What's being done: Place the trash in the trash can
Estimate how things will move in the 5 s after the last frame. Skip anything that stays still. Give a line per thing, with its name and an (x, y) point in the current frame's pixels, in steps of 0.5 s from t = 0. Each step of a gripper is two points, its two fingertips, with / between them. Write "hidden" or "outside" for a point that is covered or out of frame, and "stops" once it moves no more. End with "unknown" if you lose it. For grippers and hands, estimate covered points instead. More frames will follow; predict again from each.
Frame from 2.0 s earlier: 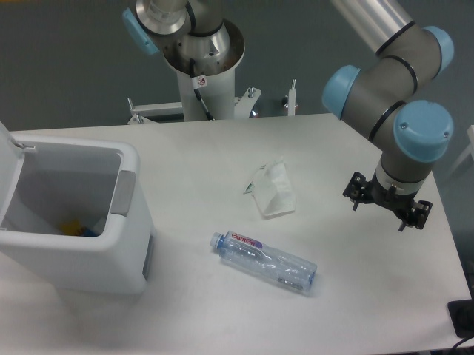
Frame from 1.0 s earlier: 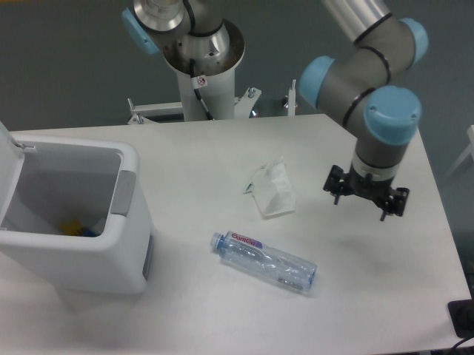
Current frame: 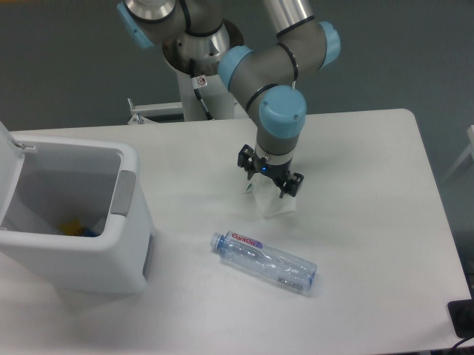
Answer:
white plastic wrapper: (272, 190) (278, 196) (285, 202) (291, 219) (269, 223) (216, 219) (145, 211) (73, 203) (90, 221) stops
gripper: (282, 194)/(249, 175) (263, 188)/(259, 185) (267, 190)/(267, 190) (277, 203)/(277, 203) (262, 222)/(262, 222) (205, 191)/(205, 191) (98, 173)/(97, 173) (68, 177)/(37, 156) (86, 179)/(36, 147) (208, 188)/(148, 168) (285, 214)/(234, 208)

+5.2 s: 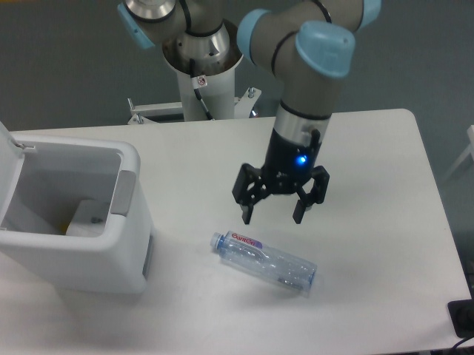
clear plastic bottle: (265, 262) (265, 262) (265, 262) (266, 259) (268, 254) (274, 254) (256, 248) (220, 239) (183, 229) (122, 222) (52, 218)
gripper: (292, 218)/(245, 218) (309, 234)/(271, 248) (316, 249)/(287, 274) (309, 257)/(282, 284) (307, 268)/(288, 288) (309, 273)/(295, 289) (323, 278)/(307, 295) (316, 274)/(293, 288) (269, 260)/(234, 263) (103, 251)/(57, 242) (56, 253)/(9, 239)

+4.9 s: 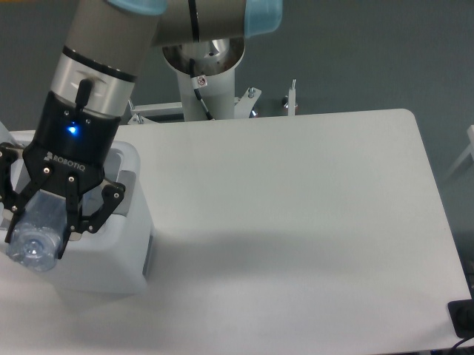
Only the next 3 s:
clear plastic bottle: (50, 217) (70, 220) (78, 221) stops
gripper: (54, 252)/(7, 238) (78, 253)/(5, 229) (191, 264)/(123, 255) (315, 259)/(262, 256) (370, 253)/(318, 247) (375, 234)/(327, 222) (366, 223)/(322, 207)

